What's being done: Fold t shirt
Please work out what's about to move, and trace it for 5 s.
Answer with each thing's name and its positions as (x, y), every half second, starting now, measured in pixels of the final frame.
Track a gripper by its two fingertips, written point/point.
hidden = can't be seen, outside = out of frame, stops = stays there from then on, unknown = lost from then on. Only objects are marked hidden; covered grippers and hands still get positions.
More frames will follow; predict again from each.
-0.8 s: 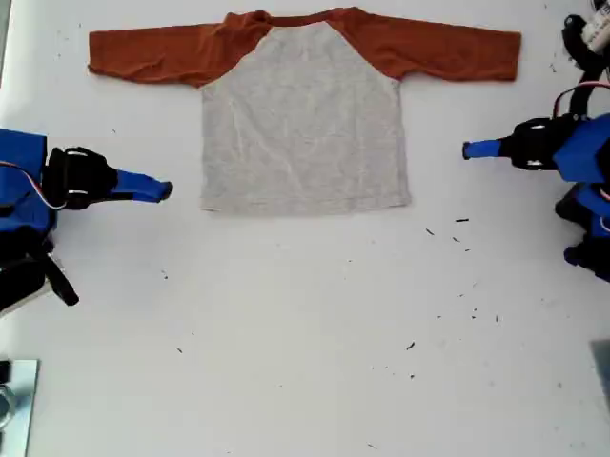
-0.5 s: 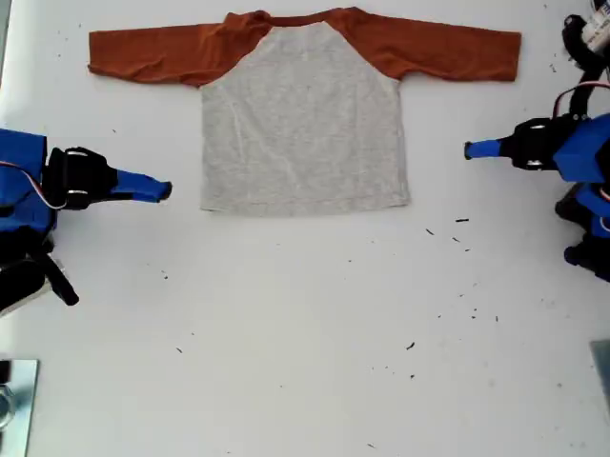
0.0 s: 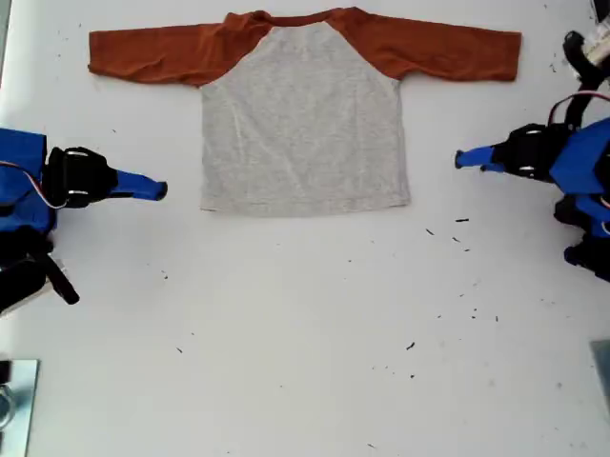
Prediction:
grey shirt with rust sleeves: (304, 100) (304, 100) (304, 100) (304, 100) (312, 99) (322, 99) (312, 104) (303, 109) (298, 111) stops
left gripper: (166, 189)/(154, 197) (166, 200)/(155, 208) (166, 201)/(155, 208) (166, 201)/(155, 208) (166, 201)/(155, 208) (166, 200)/(156, 208) (166, 197)/(157, 205) (166, 194)/(158, 203) (157, 138)/(138, 153) (143, 56)/(108, 77) (135, 56)/(113, 70)
right gripper: (456, 160)/(481, 168) (494, 120)/(506, 125) (502, 33)/(559, 43) (489, 32)/(546, 36) (489, 40)/(520, 39) (503, 42)/(509, 40) (488, 93)/(495, 93) (473, 144)/(480, 145) (465, 169)/(473, 171) (463, 173)/(472, 174) (462, 174)/(471, 175)

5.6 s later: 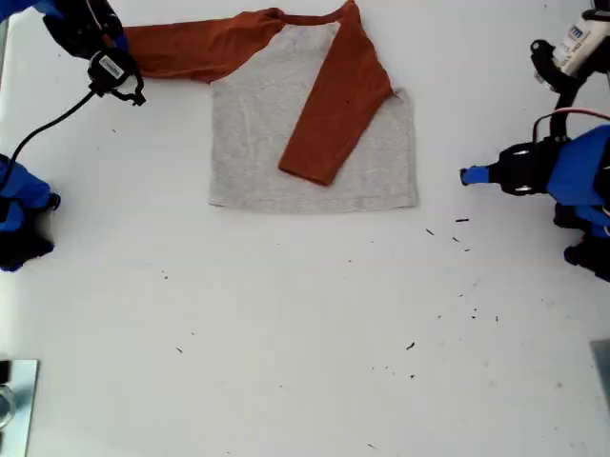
grey shirt with rust sleeves: (291, 110) (302, 118) (314, 126) (315, 127) (315, 127) (315, 127) (316, 140) (320, 191) (312, 182) (302, 145) (301, 140)
left gripper: (125, 56)/(119, 60) (211, 64)/(193, 68) (296, 71)/(267, 77) (185, 123)/(174, 129) (190, 157)/(160, 163) (231, 180)/(189, 184) (253, 202)/(212, 204) (245, 261)/(229, 266) (228, 214)/(221, 218) (201, 103)/(183, 114) (180, 94)/(155, 111)
right gripper: (461, 176)/(470, 177) (461, 176)/(470, 177) (461, 176)/(470, 177) (461, 176)/(470, 177) (443, 175)/(487, 178) (390, 193)/(448, 190) (371, 210)/(423, 206) (402, 243)/(422, 246) (393, 186)/(399, 190) (404, 69)/(421, 77) (453, 50)/(479, 62)

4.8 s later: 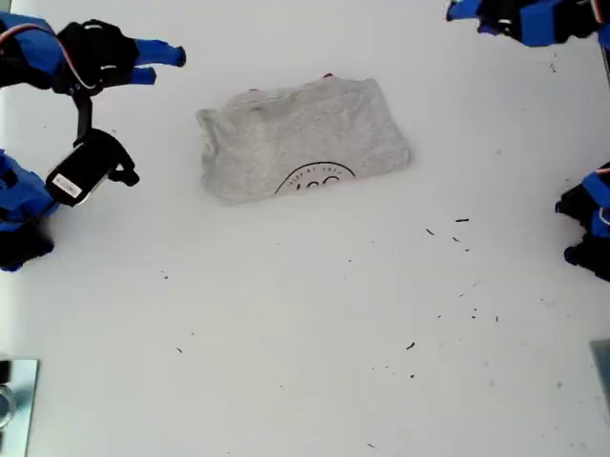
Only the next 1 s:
left gripper: (184, 57)/(154, 77) (174, 149)/(156, 162) (169, 204)/(157, 212)
right gripper: (448, 12)/(479, 28) (462, 106)/(479, 114) (470, 162)/(479, 167)

